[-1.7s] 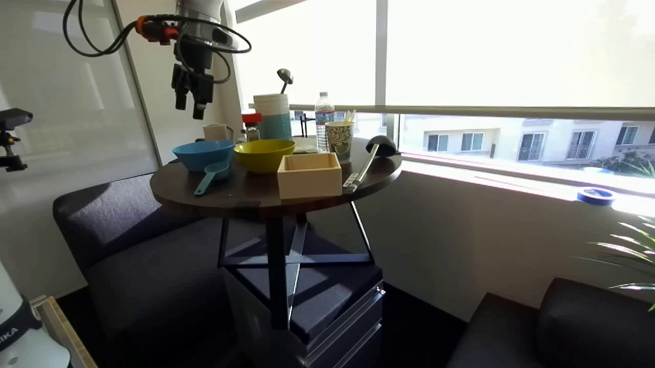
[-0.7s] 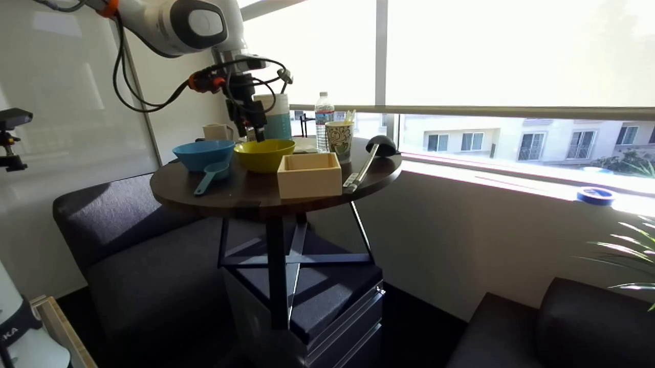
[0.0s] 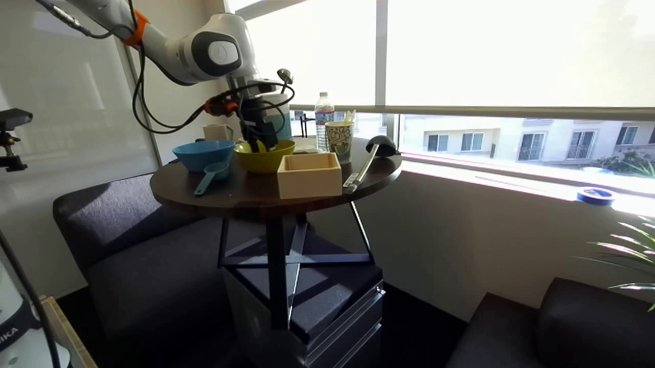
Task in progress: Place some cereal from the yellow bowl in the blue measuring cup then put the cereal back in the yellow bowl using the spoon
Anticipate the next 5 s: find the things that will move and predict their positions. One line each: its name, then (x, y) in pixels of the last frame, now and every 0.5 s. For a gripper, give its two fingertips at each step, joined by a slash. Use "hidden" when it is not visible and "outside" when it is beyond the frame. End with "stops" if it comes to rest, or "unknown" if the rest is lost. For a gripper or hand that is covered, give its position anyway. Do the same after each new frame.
gripper: (272, 159)/(257, 155) (273, 164)/(264, 161) (270, 159)/(268, 158) (268, 146)/(266, 145) (248, 136)/(247, 135) (221, 143)/(220, 142) (209, 156)/(208, 156) (209, 162)/(208, 161) (212, 164)/(210, 163) (216, 165)/(211, 161) (222, 157)/(212, 149)

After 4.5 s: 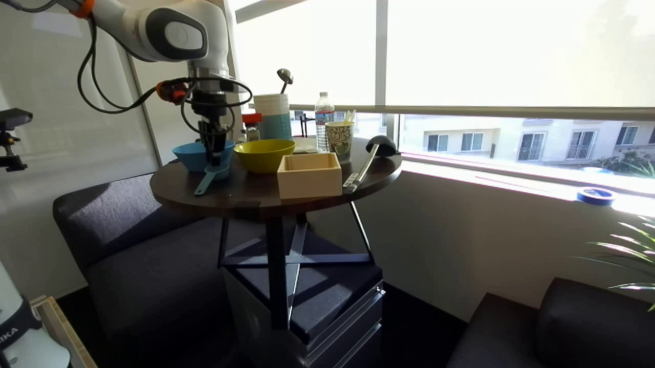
gripper: (216, 165)/(211, 162) (221, 159)/(211, 151) (240, 137)/(228, 130) (264, 141)/(251, 135) (275, 157)/(263, 150) (276, 160)/(270, 157) (269, 153)/(269, 153) (256, 136)/(256, 136) (236, 139)/(235, 138) (220, 153)/(220, 152) (214, 163)/(213, 162)

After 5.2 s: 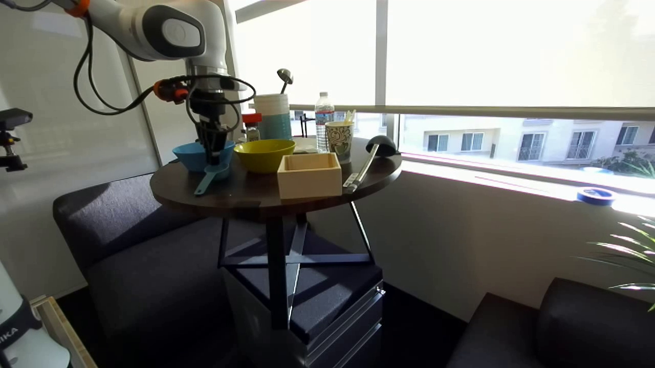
gripper: (215, 165)/(211, 163) (220, 166)/(209, 160) (223, 172)/(207, 166) (211, 169)/(205, 158) (188, 173)/(199, 162) (186, 179)/(208, 167) (193, 185)/(221, 170) (192, 187)/(222, 172) (190, 188)/(222, 175) (190, 185)/(223, 173) (186, 185)/(220, 173)

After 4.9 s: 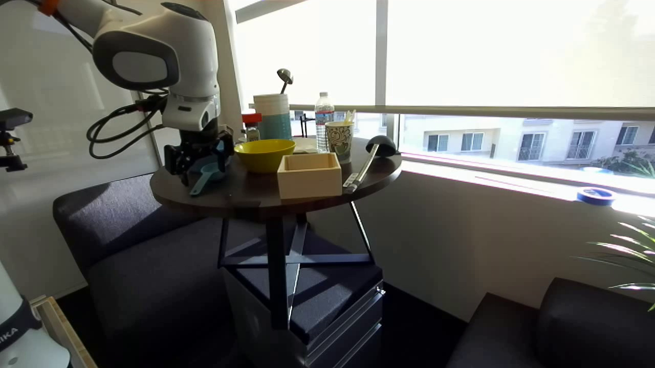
blue measuring cup: (210, 176) (210, 176) (210, 176) (210, 176) (210, 176) (209, 176) (206, 176) (205, 175) (203, 172) (199, 161) (200, 151)
gripper: (187, 184)/(220, 172) (183, 186)/(217, 175) (182, 186)/(216, 176) (186, 189)/(215, 179) (193, 189)/(214, 183) (194, 189)/(214, 182) (198, 188)/(211, 184) (204, 187)/(207, 186) (205, 187)/(208, 186) (205, 178)/(207, 177) (200, 157)/(203, 156)

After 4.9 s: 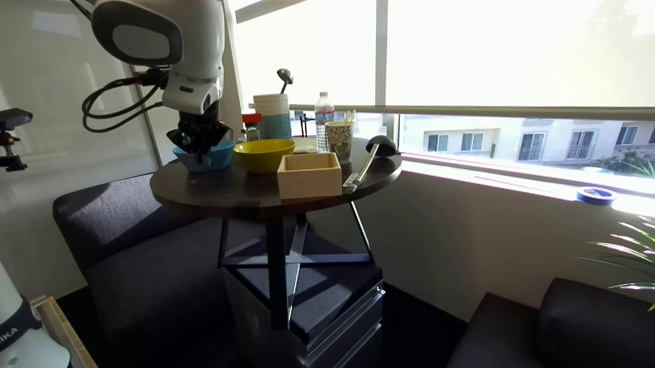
blue measuring cup: (195, 153) (214, 143) (232, 133) (251, 126) (269, 127) (276, 127) (265, 124) (239, 128) (219, 142) (222, 160) (232, 172)
gripper: (199, 163)/(202, 162) (208, 143)/(210, 142) (230, 138)/(233, 138) (259, 136)/(262, 135) (281, 135)/(283, 134) (293, 132)/(294, 130) (281, 132)/(282, 131) (247, 133)/(249, 132) (228, 148)/(230, 148) (230, 168)/(232, 167) (240, 182)/(242, 182)

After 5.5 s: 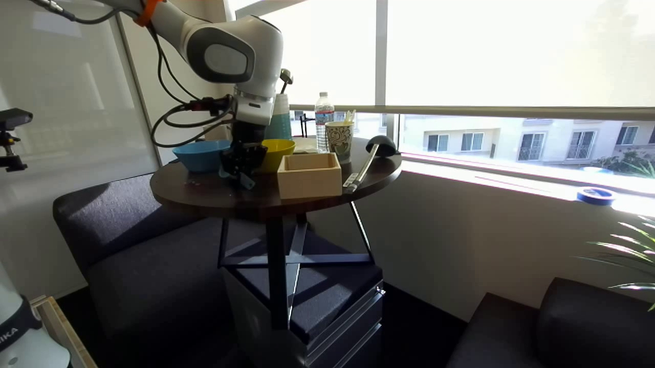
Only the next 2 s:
gripper: (235, 187)/(244, 184) (225, 192)/(247, 184) (225, 175)/(251, 166) (223, 143)/(241, 132) (215, 120)/(219, 111)

